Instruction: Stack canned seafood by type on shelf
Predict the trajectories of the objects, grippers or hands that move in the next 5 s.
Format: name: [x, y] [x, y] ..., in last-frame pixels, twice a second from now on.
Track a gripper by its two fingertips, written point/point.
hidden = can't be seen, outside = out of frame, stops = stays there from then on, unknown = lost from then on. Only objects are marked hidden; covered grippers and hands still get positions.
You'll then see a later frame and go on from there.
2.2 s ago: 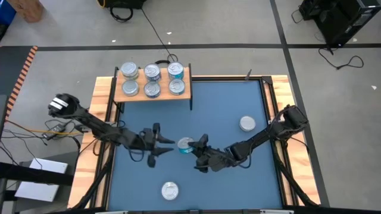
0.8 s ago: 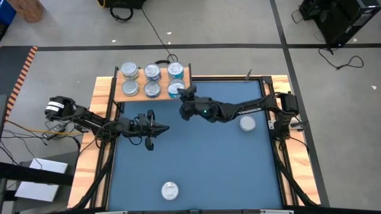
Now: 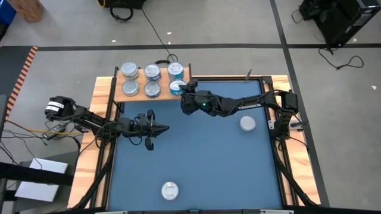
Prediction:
robot's left gripper: [169, 128]/[169, 128] [169, 128]/[169, 128] [169, 128]/[169, 128] [169, 128]/[169, 128] [169, 128]/[169, 128] [169, 128]/[169, 128] [169, 128]/[169, 128] [169, 128]/[169, 128] [171, 125]/[171, 125] [175, 132]/[175, 132] [175, 132]/[175, 132]
robot's right gripper: [180, 92]/[179, 86] [179, 93]/[180, 85] [176, 90]/[178, 82] [176, 90]/[177, 85] [176, 92]/[176, 92] [177, 88]/[177, 88] [175, 95]/[175, 95] [190, 109]/[190, 109] [215, 133]/[215, 133] [240, 133]/[240, 133] [249, 130]/[249, 130]

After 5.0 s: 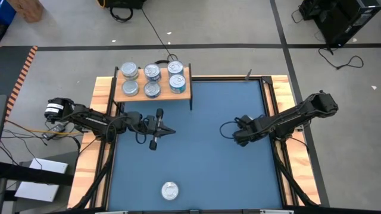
silver seafood can: [248, 124] hidden hidden [251, 139] hidden hidden [215, 145] [204, 143] [184, 140] [181, 141] [182, 144]
robot's left gripper: [175, 132]/[175, 132] [175, 132]/[175, 132] [175, 132]/[175, 132] [175, 132]/[175, 132] [175, 132]/[175, 132] [175, 132]/[175, 132] [175, 132]/[175, 132] [175, 132]/[175, 132] [175, 132]/[175, 132] [175, 134]/[175, 134] [173, 143]/[173, 143]
robot's right gripper: [249, 130]/[249, 130] [236, 139]/[236, 139] [228, 138]/[229, 138] [248, 133]/[252, 129] [251, 143]/[255, 136] [253, 147]/[258, 139] [228, 152]/[230, 148] [205, 145]/[207, 142] [183, 141]/[186, 138] [181, 139]/[186, 133] [187, 142]/[190, 134]

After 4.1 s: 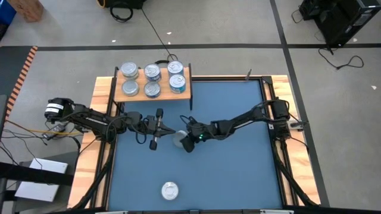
silver seafood can: [180, 139] [181, 142] [182, 145] [183, 147] [184, 147] [181, 146] [179, 144] [179, 144] [179, 143] [178, 139] [178, 137]
robot's left gripper: [175, 132]/[175, 132] [175, 136]/[175, 136] [173, 144]/[173, 145] [171, 145]/[171, 145] [169, 144]/[169, 144] [169, 145]/[169, 145] [171, 145]/[170, 145] [172, 147]/[172, 148] [171, 151]/[171, 151] [170, 149]/[170, 150] [175, 145]/[174, 148]
robot's right gripper: [180, 142]/[184, 138] [182, 141]/[186, 133] [188, 143]/[191, 135] [191, 149]/[191, 146] [194, 152]/[194, 151] [189, 153]/[189, 152] [187, 149]/[187, 149] [186, 153]/[186, 153] [182, 156]/[182, 156] [185, 145]/[185, 145] [188, 146]/[188, 146]

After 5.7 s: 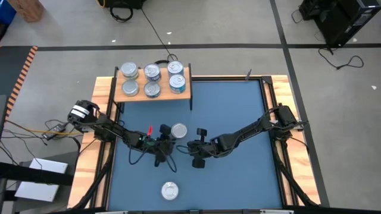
silver seafood can: [179, 131] [179, 130] [179, 131] [180, 132] [180, 133] [180, 133] [180, 133] [180, 135] [181, 139] [181, 144] [181, 148]
robot's left gripper: [176, 140]/[175, 143] [177, 136]/[177, 139] [177, 134]/[177, 137] [177, 136]/[177, 136] [180, 140]/[180, 140] [178, 144]/[178, 145] [179, 139]/[178, 143] [180, 140]/[180, 141] [181, 140]/[181, 140] [181, 146]/[181, 146] [184, 151]/[184, 151]
robot's right gripper: [190, 147]/[190, 146] [190, 147]/[190, 146] [190, 147]/[190, 146] [190, 147]/[190, 147] [190, 149]/[190, 149] [191, 152]/[191, 151] [191, 152]/[191, 151] [191, 152]/[191, 151] [193, 153]/[193, 151] [193, 152]/[193, 146] [187, 155]/[187, 147]

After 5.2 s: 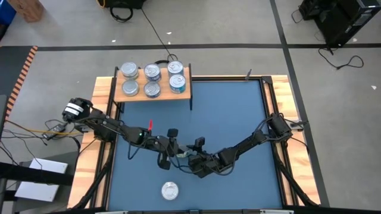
silver seafood can: [182, 149] [181, 149] [179, 150] [178, 150] [178, 150] [180, 146] [177, 138] [177, 135] [177, 135] [177, 137] [181, 146]
robot's left gripper: [184, 152]/[184, 152] [182, 147]/[182, 151] [179, 146]/[179, 149] [177, 155]/[177, 155] [175, 155]/[174, 158] [177, 152]/[175, 155] [178, 144]/[178, 145] [177, 141]/[176, 144] [176, 139]/[175, 143] [177, 143]/[177, 143] [181, 150]/[181, 150]
robot's right gripper: [187, 154]/[187, 146] [187, 152]/[188, 145] [188, 152]/[190, 141] [190, 155]/[191, 150] [187, 155]/[187, 154] [187, 155]/[187, 154] [188, 155]/[188, 154] [188, 155]/[188, 154] [188, 155]/[188, 154] [189, 156]/[189, 154] [191, 158]/[191, 151]

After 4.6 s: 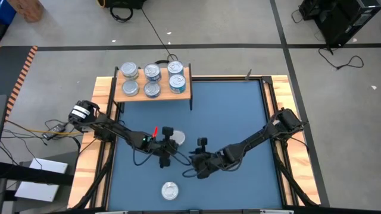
silver seafood can: [177, 138] [182, 149] [184, 149] [185, 146] [182, 141] [182, 141] [183, 141] [184, 142] [185, 143] [186, 143] [185, 149]
robot's left gripper: [178, 145]/[178, 145] [182, 151]/[182, 151] [186, 151]/[186, 151] [187, 151]/[187, 151] [186, 150]/[185, 153] [180, 145]/[179, 149] [180, 144]/[179, 148] [182, 146]/[181, 146] [184, 149]/[184, 150] [187, 148]/[187, 148] [191, 148]/[191, 148]
robot's right gripper: [189, 156]/[189, 153] [191, 157]/[191, 150] [190, 154]/[189, 144] [189, 153]/[189, 145] [189, 149]/[189, 147] [190, 151]/[190, 147] [190, 151]/[190, 147] [190, 151]/[190, 147] [195, 157]/[195, 150] [194, 154]/[194, 144] [192, 152]/[191, 142]

